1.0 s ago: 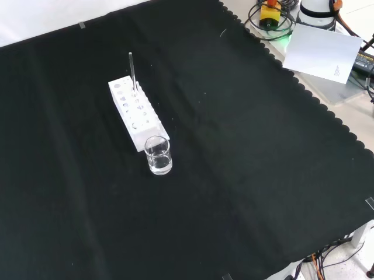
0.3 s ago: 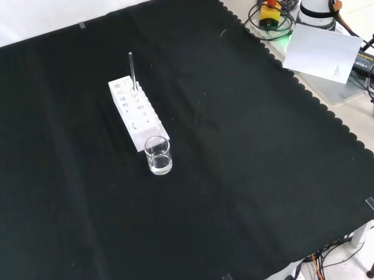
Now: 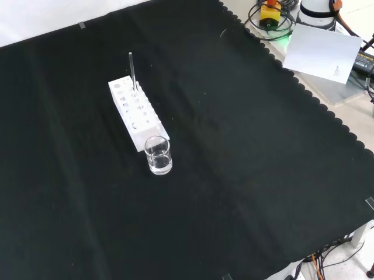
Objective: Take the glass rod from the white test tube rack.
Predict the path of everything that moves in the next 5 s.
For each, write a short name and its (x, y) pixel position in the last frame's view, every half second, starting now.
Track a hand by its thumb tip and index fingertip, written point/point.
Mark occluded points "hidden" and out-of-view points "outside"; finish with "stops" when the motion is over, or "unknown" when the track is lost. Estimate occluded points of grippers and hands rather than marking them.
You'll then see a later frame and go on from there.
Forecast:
white robot hand: outside outside outside outside outside outside (136, 24)/(99, 19) (138, 37)/(109, 35) (140, 47)/(113, 45) (140, 55)/(114, 53) (140, 61)/(115, 60)

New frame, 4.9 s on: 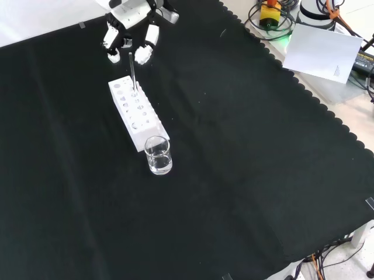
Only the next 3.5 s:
glass rod: (134, 85) (134, 85) (134, 85) (134, 85) (131, 84) (131, 68) (131, 53) (131, 40)
white robot hand: (140, 61)/(115, 60) (138, 65)/(115, 64) (138, 66)/(120, 65) (140, 68)/(128, 66) (135, 65)/(126, 64) (137, 49)/(127, 48) (138, 33)/(128, 31) (140, 20)/(129, 18)

